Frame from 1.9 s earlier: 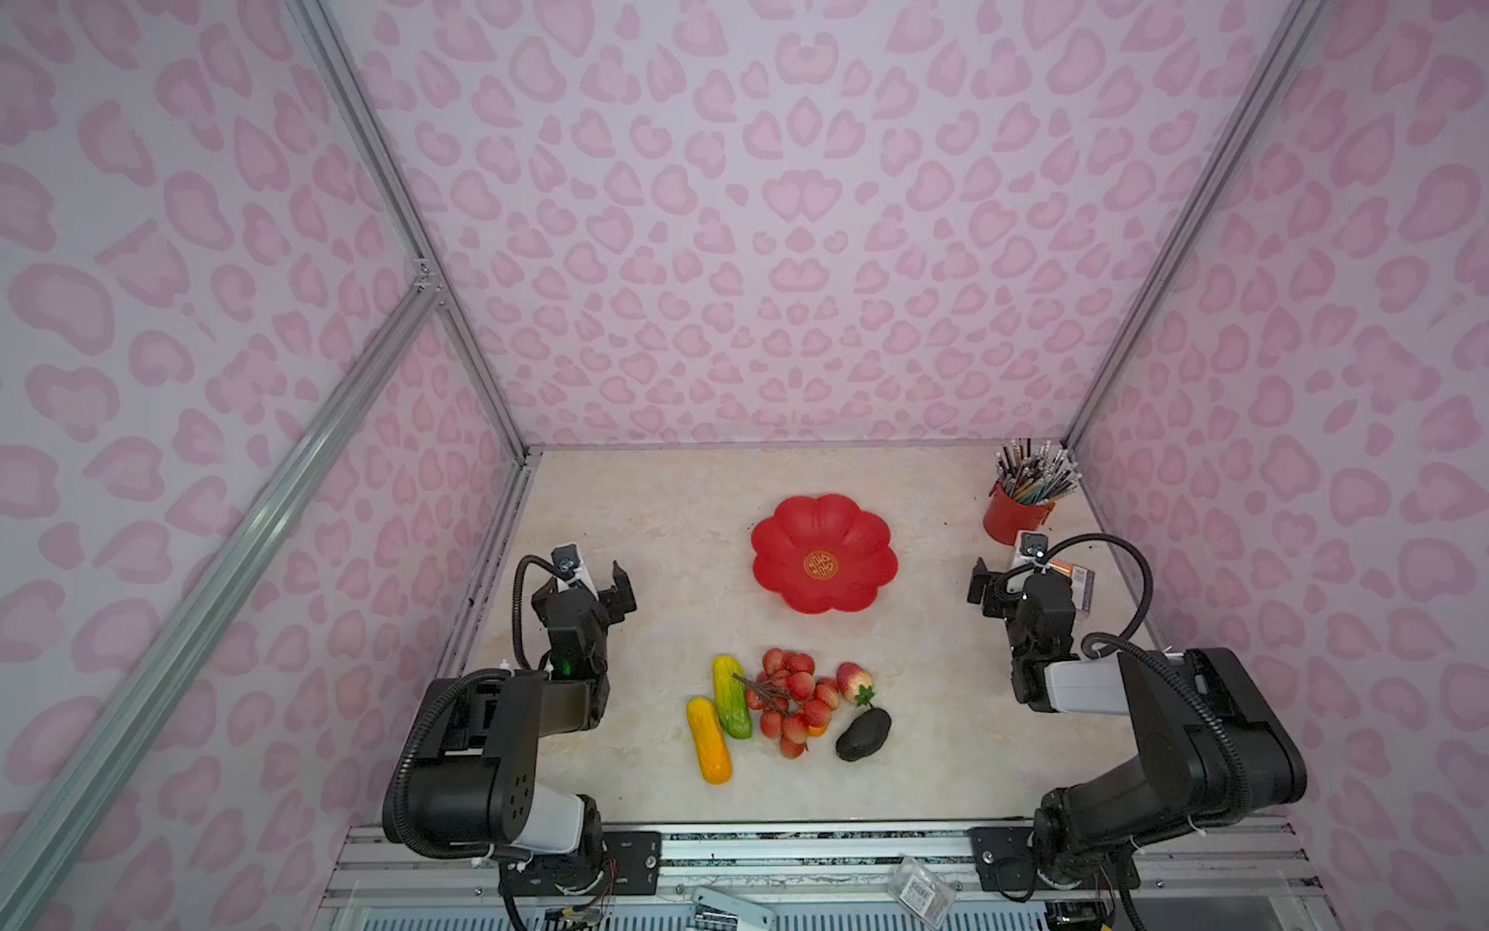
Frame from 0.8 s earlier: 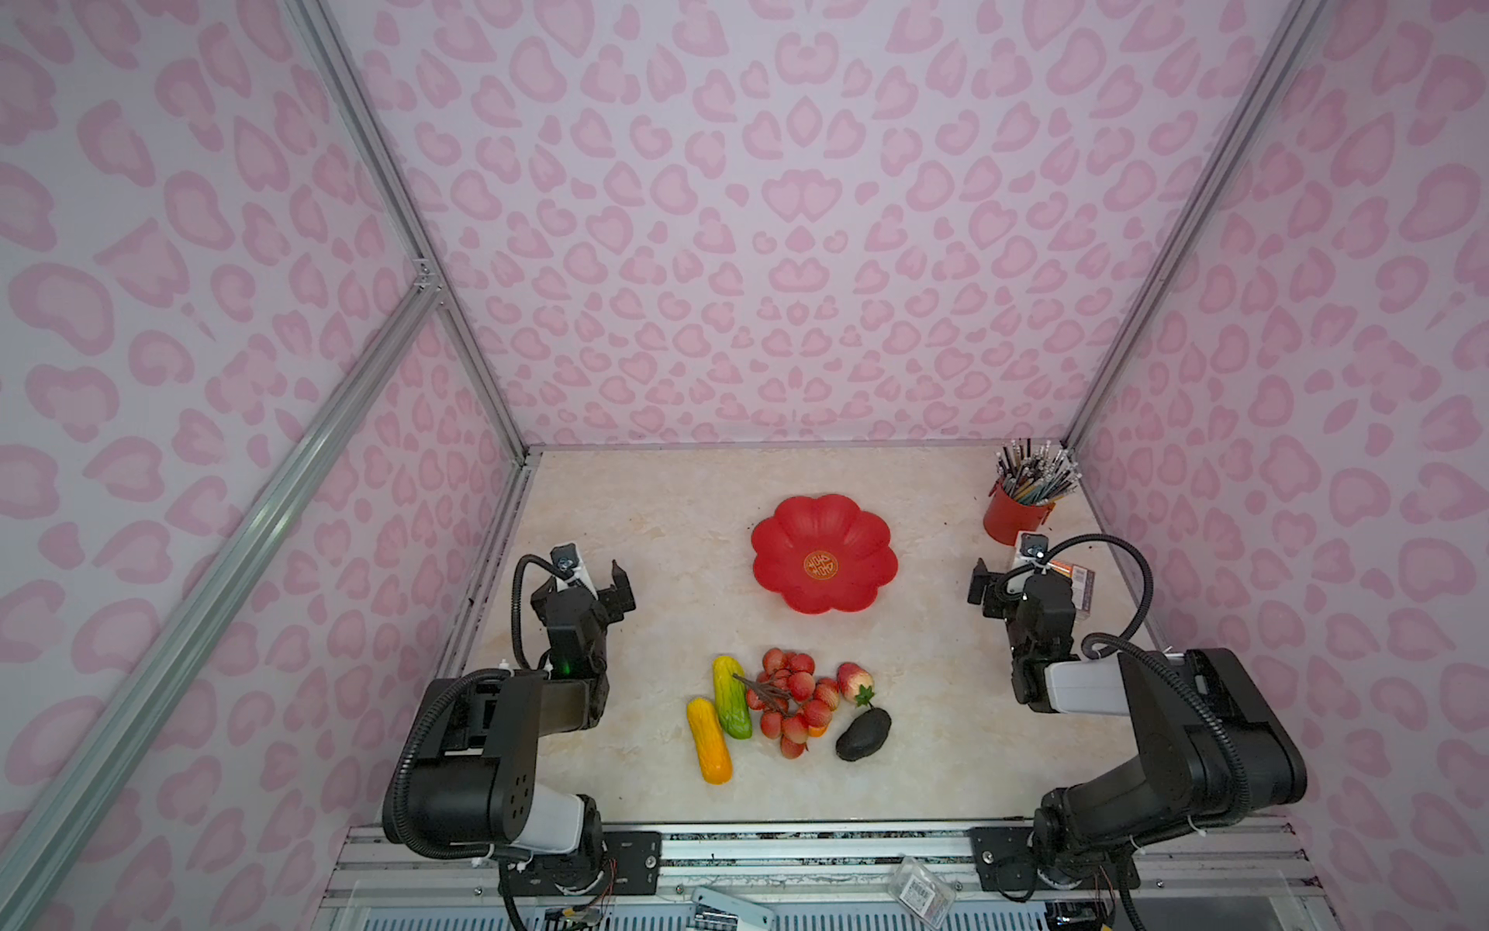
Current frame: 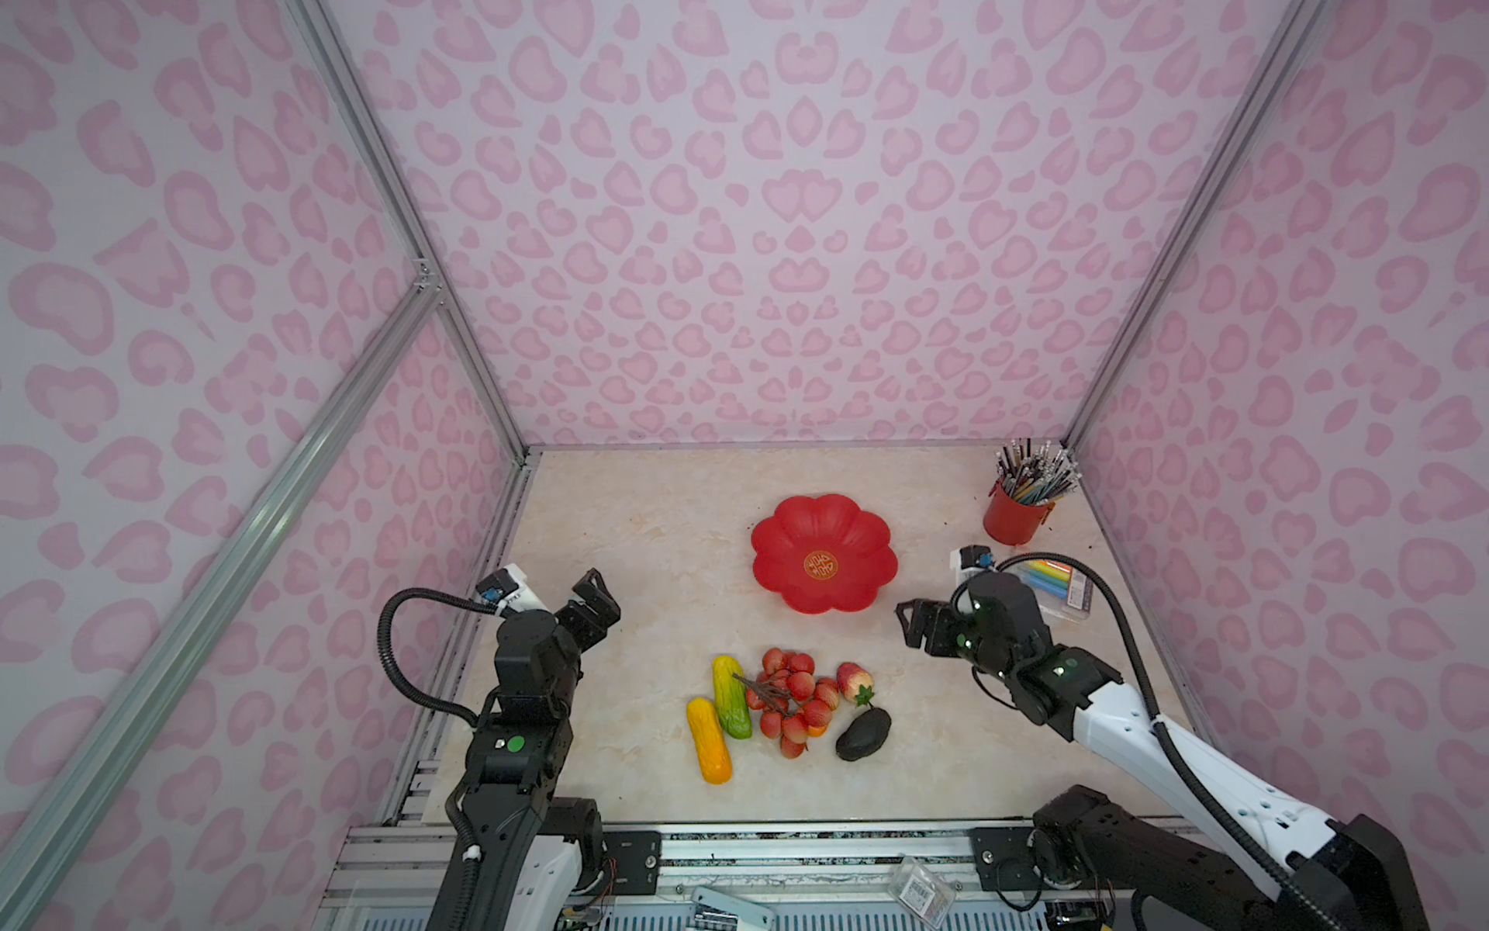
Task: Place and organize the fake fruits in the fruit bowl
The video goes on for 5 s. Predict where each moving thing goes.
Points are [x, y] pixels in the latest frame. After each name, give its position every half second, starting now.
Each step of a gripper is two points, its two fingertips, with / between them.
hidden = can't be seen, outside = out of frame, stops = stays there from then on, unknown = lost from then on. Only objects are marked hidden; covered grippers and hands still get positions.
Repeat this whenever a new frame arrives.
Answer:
dark avocado: [863, 733] [863, 733] [867, 735] [922, 653] [863, 558] [832, 549] stops
long yellow-orange squash: [707, 738] [707, 738] [707, 738] [707, 738] [707, 738] [707, 738] [707, 739] [706, 721] [735, 635] [776, 570] [801, 566]
robot's left gripper: [545, 608]/[595, 573] [551, 629]/[600, 596] [552, 648]/[599, 612] [599, 671]/[638, 642] [635, 700]/[669, 673] [654, 717]/[695, 695] [670, 732]/[713, 717] [688, 720]/[711, 712] [714, 604]/[740, 603] [774, 527]/[797, 530] [772, 537]/[810, 539]
robot's right gripper: [898, 610]/[946, 615] [863, 713]/[908, 719] [860, 717]/[884, 725] [939, 635]/[953, 641] [855, 526]/[871, 529] [820, 543]/[842, 546] [843, 519]/[878, 525] [883, 569]/[921, 575] [874, 645]/[912, 647] [848, 664]/[885, 666] [841, 670]/[871, 673]

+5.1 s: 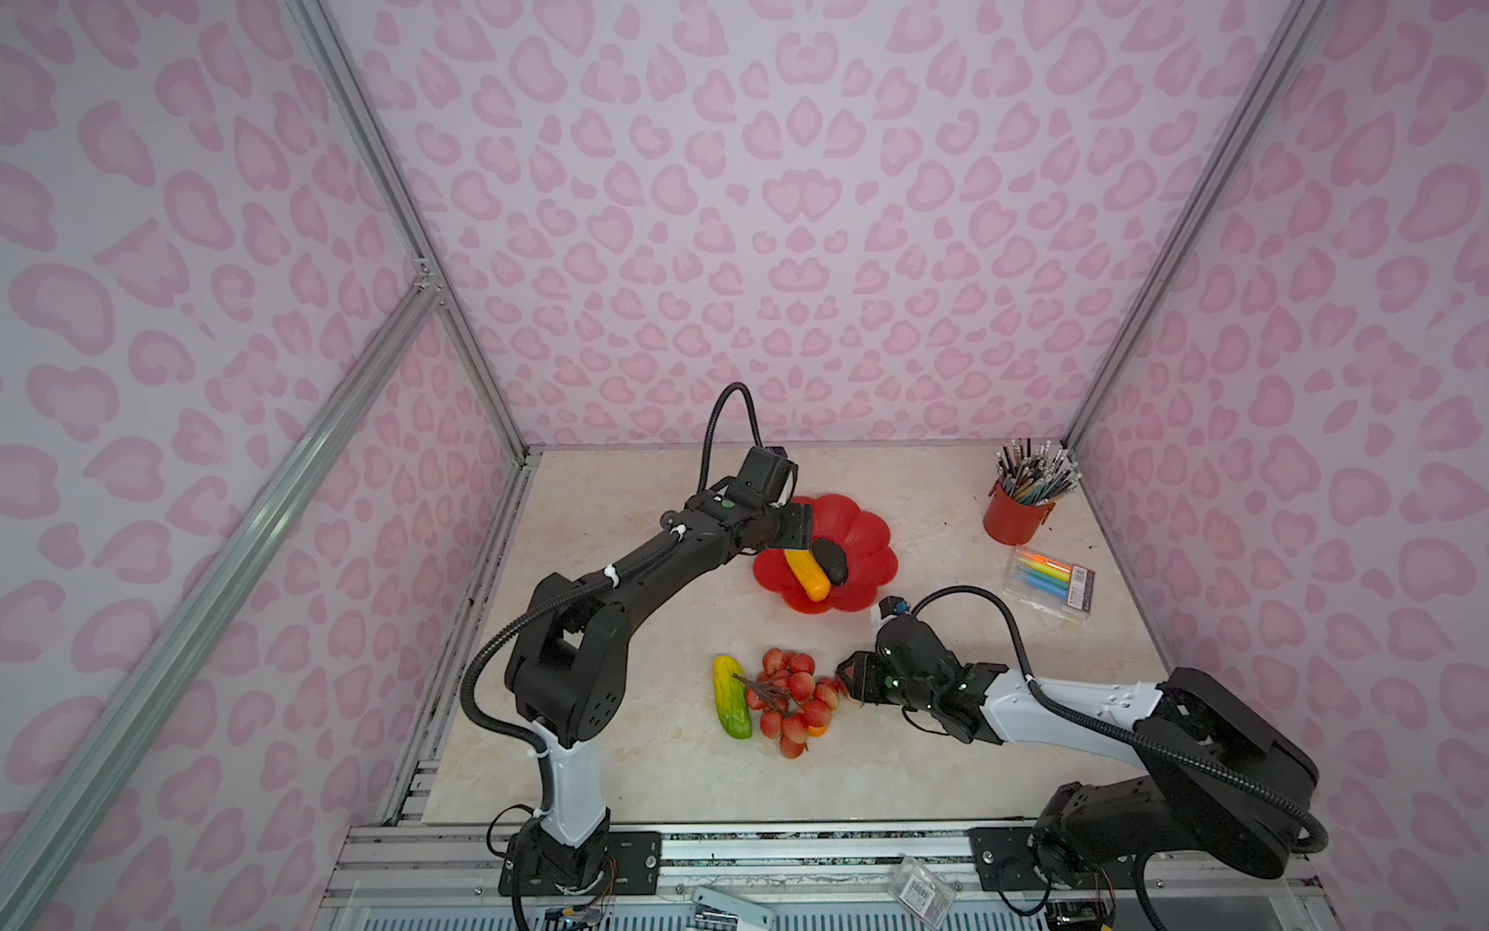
red strawberry: [854, 680] [877, 626] [886, 549] [861, 555] stops
green-yellow cucumber: [731, 696] [731, 696] [731, 696] [733, 701] [732, 700] [724, 691] [701, 653] [729, 585] [767, 565] [781, 562] [779, 561]
robot's left gripper: [772, 524]/[811, 526] [701, 556]/[746, 553] [686, 657]/[729, 649] [694, 675]/[737, 667] [699, 686]/[742, 678] [715, 687]/[739, 683] [690, 655]/[714, 652] [728, 562]/[752, 563] [783, 531]/[804, 532] [776, 538]/[809, 537] [707, 506]/[754, 503]
robot's right gripper: [841, 670]/[866, 673] [867, 612]/[883, 613] [873, 539]/[890, 541] [846, 540]/[872, 543] [875, 523]/[912, 530] [919, 551]/[959, 561] [932, 559]/[973, 570] [935, 566]/[979, 577] [939, 582]/[988, 594] [943, 586]/[992, 596] [851, 627]/[891, 606]

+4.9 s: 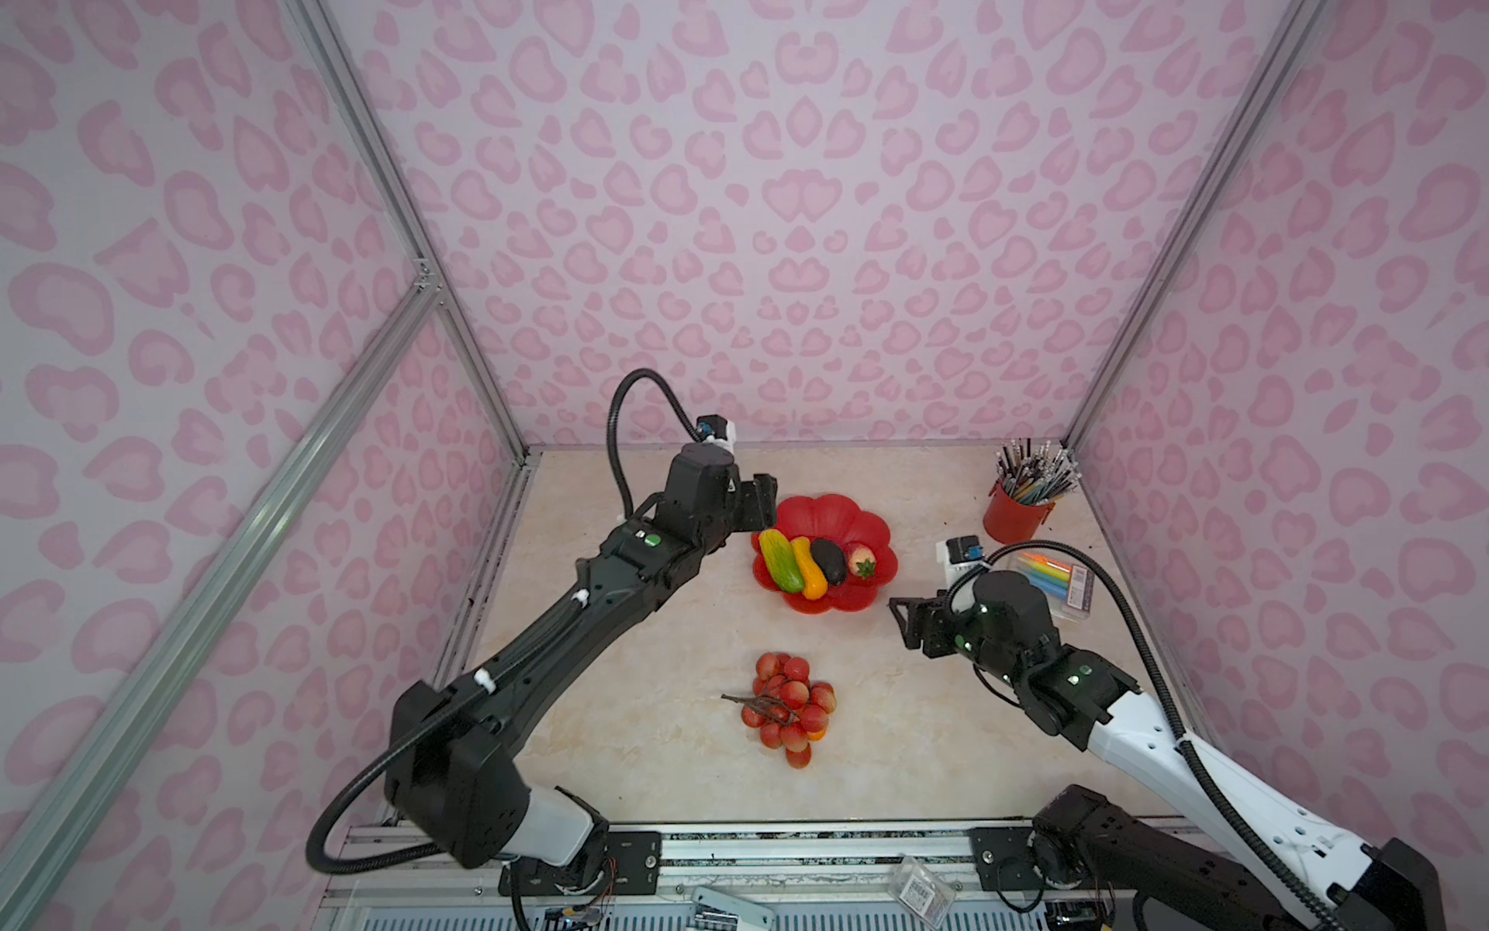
bunch of red lychees: [786, 705] [786, 706] [786, 709] [786, 711] [806, 646] [826, 580] stops
small orange fruit: [810, 724] [810, 724] [809, 727] [805, 733] [804, 733] [803, 733] [803, 733] [803, 733] hidden [784, 638] [786, 583]
robot's left gripper: [733, 486]/[777, 484] [630, 609]/[682, 596] [583, 646]/[639, 624] [566, 661]/[622, 634] [567, 661]/[623, 634] [573, 657]/[629, 632] [638, 665]/[683, 653] [715, 698]/[756, 701] [780, 721]/[823, 736] [793, 700]/[809, 704] [767, 580]/[782, 582]
robot's right gripper: [890, 603]/[934, 596] [769, 709]/[792, 663] [727, 715]/[739, 683] [732, 683]/[733, 679] [786, 584]/[789, 581] [822, 508]/[825, 507] [793, 510]/[821, 501] [849, 535]/[903, 530] [885, 577]/[941, 576] [896, 581]/[952, 583] [906, 580]/[963, 582]

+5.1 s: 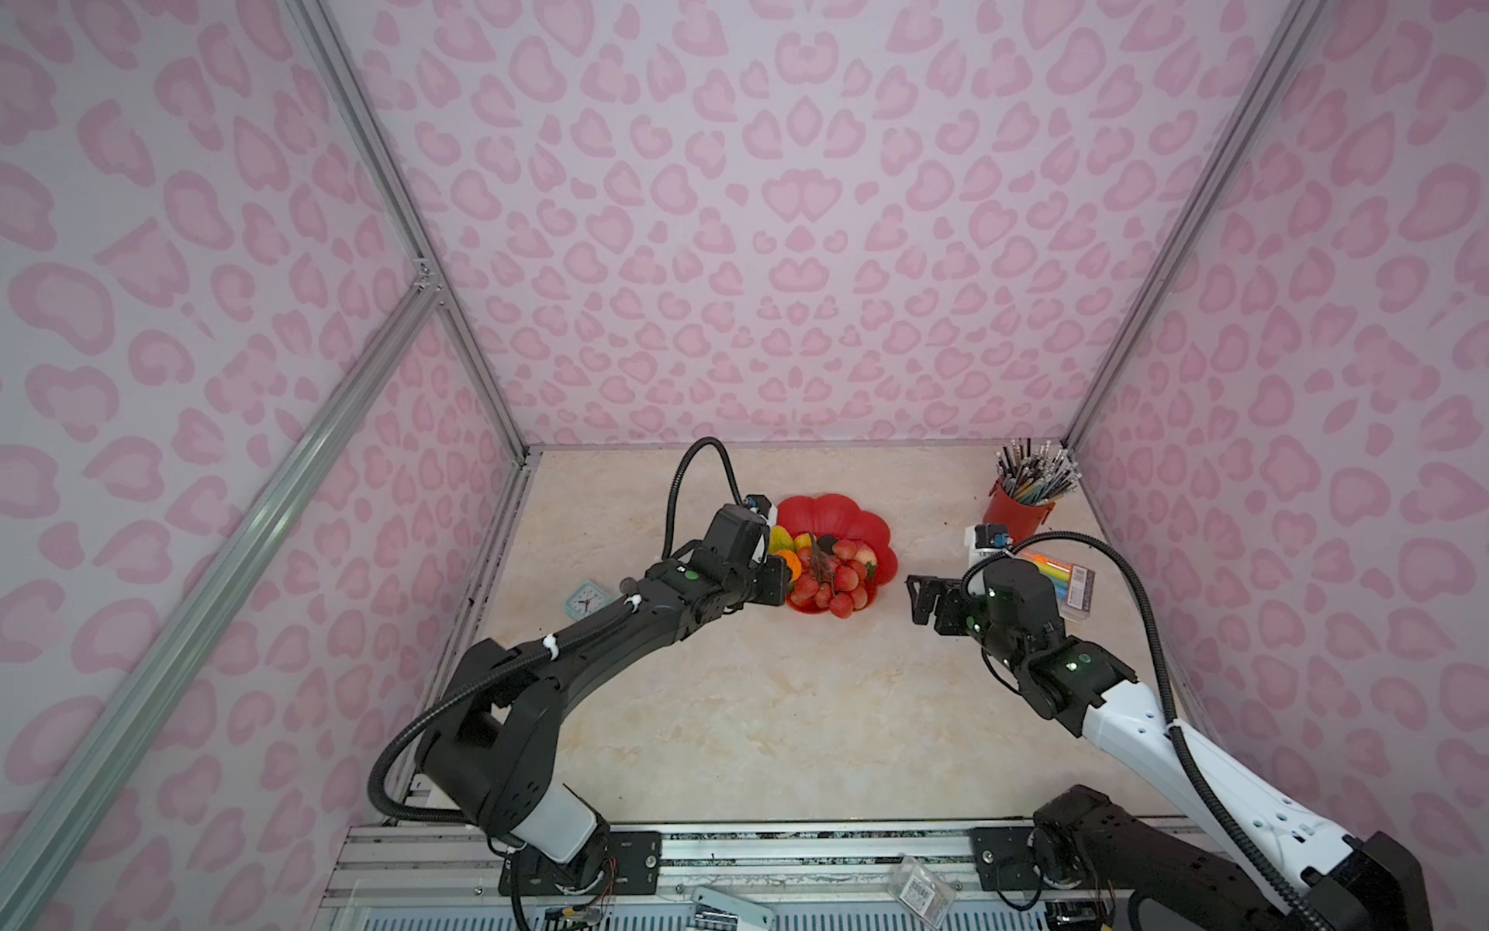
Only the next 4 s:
small orange fruit: [786, 566] hidden [751, 519] hidden hidden hidden hidden hidden [765, 568]
robot's left gripper: [774, 572]/[789, 574] [761, 565]/[799, 568] [741, 527]/[794, 534] [772, 546]/[821, 552] [755, 565]/[805, 572] [748, 573]/[798, 585] [740, 566]/[791, 579] [641, 544]/[705, 551] [544, 620]/[604, 602]
robot's right gripper: [910, 579]/[968, 582] [932, 580]/[991, 586] [942, 573]/[1003, 581] [946, 577]/[1006, 585] [944, 579]/[1003, 585] [948, 576]/[1008, 583] [951, 576]/[1012, 584] [988, 583]/[1055, 594] [996, 584]/[1060, 595]

